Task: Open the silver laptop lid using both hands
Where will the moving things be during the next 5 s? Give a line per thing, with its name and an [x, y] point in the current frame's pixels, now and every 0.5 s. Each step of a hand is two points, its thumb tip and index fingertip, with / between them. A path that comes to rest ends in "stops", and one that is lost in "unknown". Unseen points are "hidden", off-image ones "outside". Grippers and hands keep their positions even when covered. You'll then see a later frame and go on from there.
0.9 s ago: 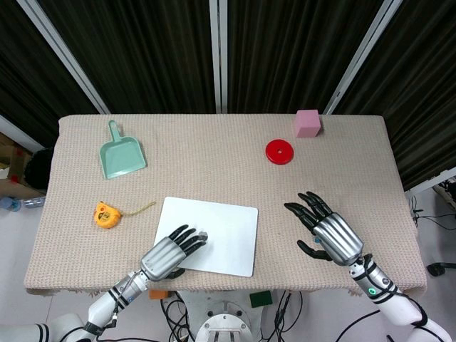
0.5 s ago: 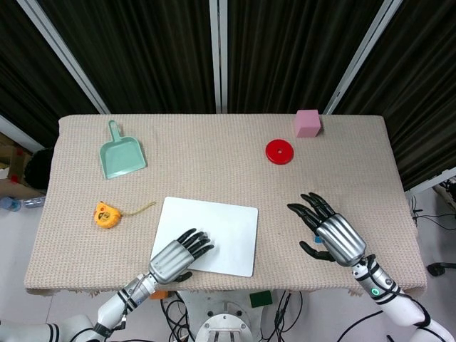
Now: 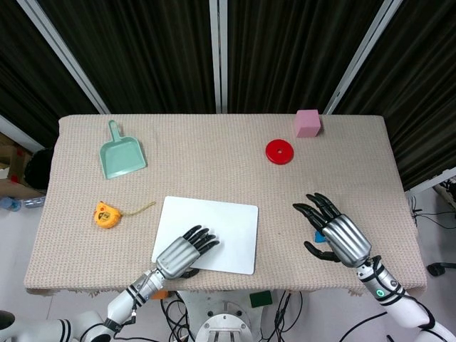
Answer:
silver laptop: [206, 235] [207, 231] [207, 220] [207, 214] [207, 212] [207, 211] [207, 211] [209, 207] [211, 196] stops
left robot hand: [198, 270]/[219, 242] [199, 265]/[217, 239] [199, 249]/[213, 227] [199, 235]/[211, 211] [199, 231]/[211, 206] [199, 225]/[211, 201] [201, 205]/[213, 181] [202, 178]/[214, 152] [198, 152]/[214, 127] [201, 138]/[211, 113] [184, 141]/[193, 114]
right robot hand: [305, 243]/[294, 205] [305, 244]/[294, 206] [299, 256]/[284, 220] [292, 274]/[272, 245] [278, 272]/[257, 246] [258, 268]/[236, 245] [247, 267]/[225, 244] [241, 266]/[218, 244] [238, 267]/[215, 245] [237, 267]/[214, 245] [248, 260]/[225, 236]

